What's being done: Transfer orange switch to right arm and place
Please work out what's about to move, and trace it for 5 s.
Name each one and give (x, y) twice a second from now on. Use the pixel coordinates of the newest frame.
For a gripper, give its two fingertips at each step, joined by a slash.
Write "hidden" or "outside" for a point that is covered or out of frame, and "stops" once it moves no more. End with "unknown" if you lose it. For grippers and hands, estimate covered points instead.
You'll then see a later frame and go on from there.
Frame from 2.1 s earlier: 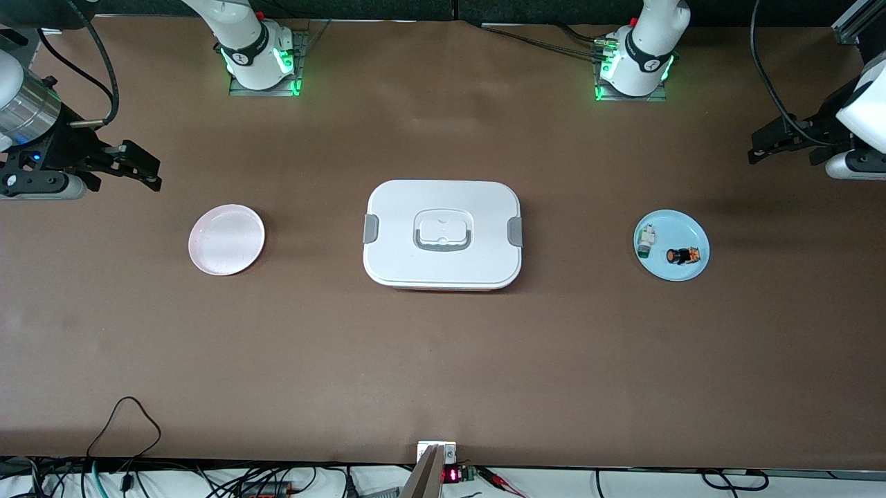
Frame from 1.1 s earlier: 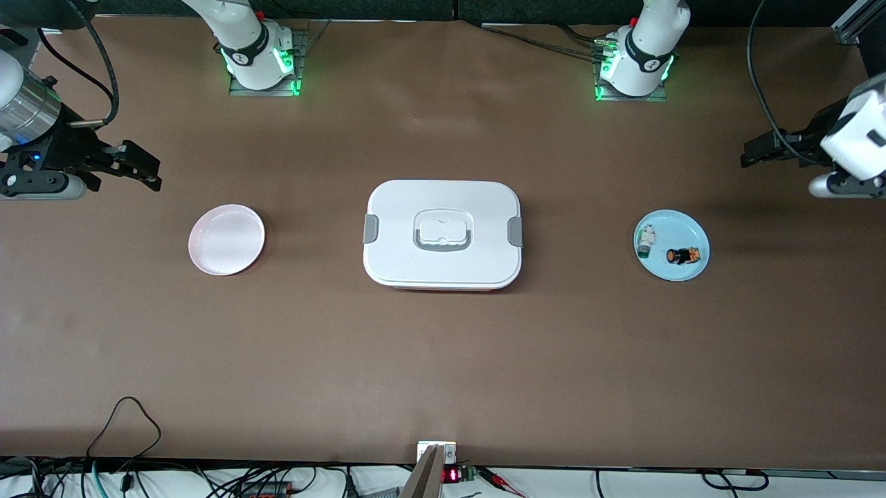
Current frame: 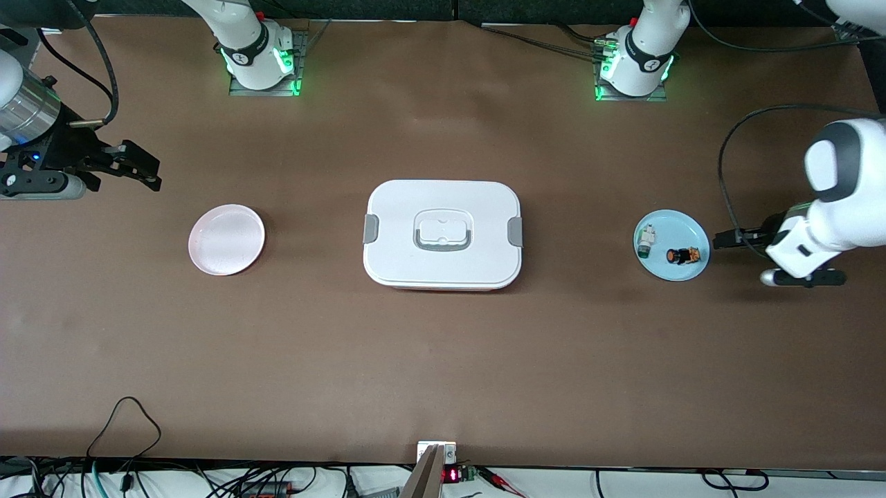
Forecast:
orange and black switch: (684, 256) (684, 256) (683, 255) (683, 255) (679, 248) (673, 236) (667, 225) (622, 180) (558, 138) (494, 117) (464, 141)
robot's left gripper: (715, 246)/(756, 245) (690, 257)/(726, 255) (678, 257)/(712, 255) (671, 255)/(704, 253) (668, 255)/(695, 253) (663, 256)/(688, 255) (658, 235)/(686, 234) (607, 175)/(638, 166) (536, 126)/(562, 105) (477, 130)/(499, 97) (452, 156)/(470, 118)
robot's right gripper: (102, 188)/(157, 187) (101, 188)/(157, 187) (101, 188)/(157, 187) (101, 188)/(157, 188) (101, 188)/(157, 188) (102, 188)/(157, 188) (99, 189)/(155, 189) (107, 191)/(161, 191) (196, 207)/(231, 193) (265, 207)/(276, 191) (316, 200)/(315, 178)

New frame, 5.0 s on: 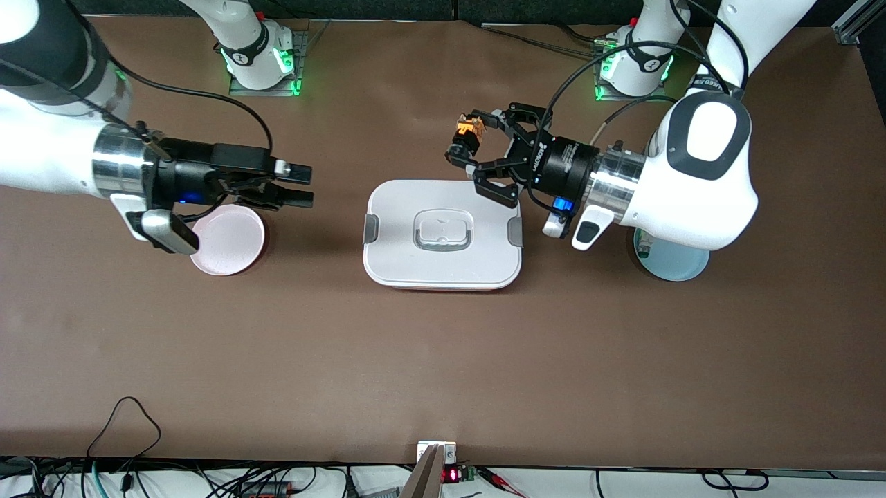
robot's left gripper: (452, 156)/(470, 118) (453, 166)/(471, 127) (453, 166)/(471, 127) (451, 166)/(470, 126) (451, 165)/(469, 126) (451, 165)/(469, 126) (451, 165)/(469, 126) (451, 165)/(470, 126) (451, 165)/(470, 126) (451, 166)/(469, 127) (457, 180)/(479, 126)
robot's right gripper: (316, 200)/(315, 178) (372, 202)/(370, 173) (431, 186)/(434, 153) (451, 171)/(460, 136) (459, 166)/(467, 132) (461, 158)/(469, 125) (465, 158)/(470, 136) (466, 157)/(470, 140) stops

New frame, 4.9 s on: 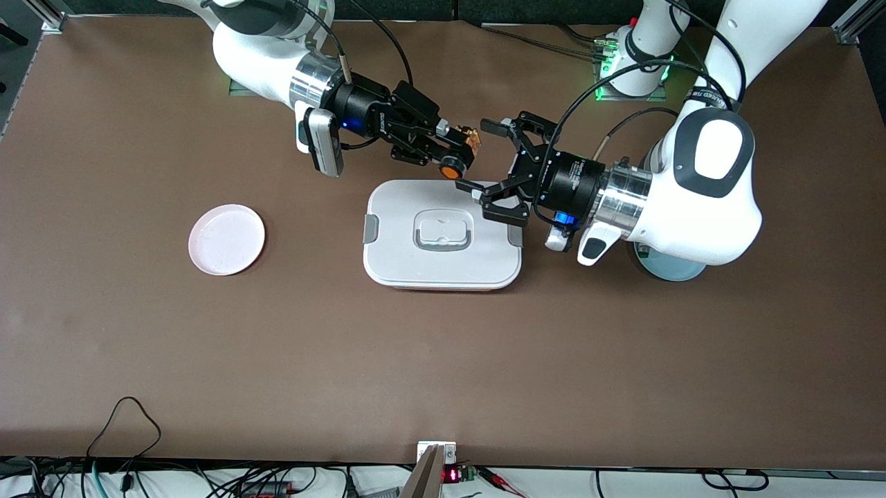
orange and black switch: (460, 154) (442, 164) (417, 179) (367, 201) (307, 217) (238, 225) (217, 227) (224, 233) (233, 239) stops
robot's left gripper: (456, 180)/(479, 126) (457, 180)/(480, 127) (461, 180)/(486, 133) (474, 141)/(513, 134) (512, 158)/(556, 169) (552, 149)/(600, 163) (645, 154)/(695, 165) (718, 152)/(772, 160) (758, 151)/(816, 153) (757, 152)/(815, 149) (750, 149)/(809, 148)
robot's right gripper: (461, 161)/(465, 143) (446, 171)/(449, 154) (420, 187)/(424, 168) (367, 208)/(373, 191) (303, 221)/(314, 211) (230, 225)/(247, 221) (205, 229)/(224, 228) (213, 242)/(231, 242) (224, 248)/(241, 248) (218, 244)/(243, 243) (179, 246)/(220, 245)

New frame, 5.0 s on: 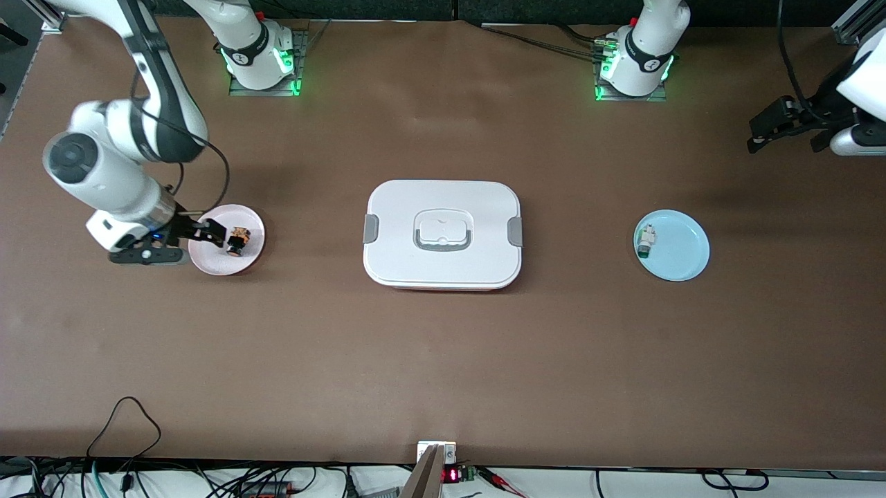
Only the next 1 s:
robot's left gripper: (750, 149)/(809, 148) (762, 158)/(822, 158) (760, 165)/(822, 166)
robot's right gripper: (179, 246)/(220, 245) (135, 211)/(185, 210) (122, 192)/(174, 189)

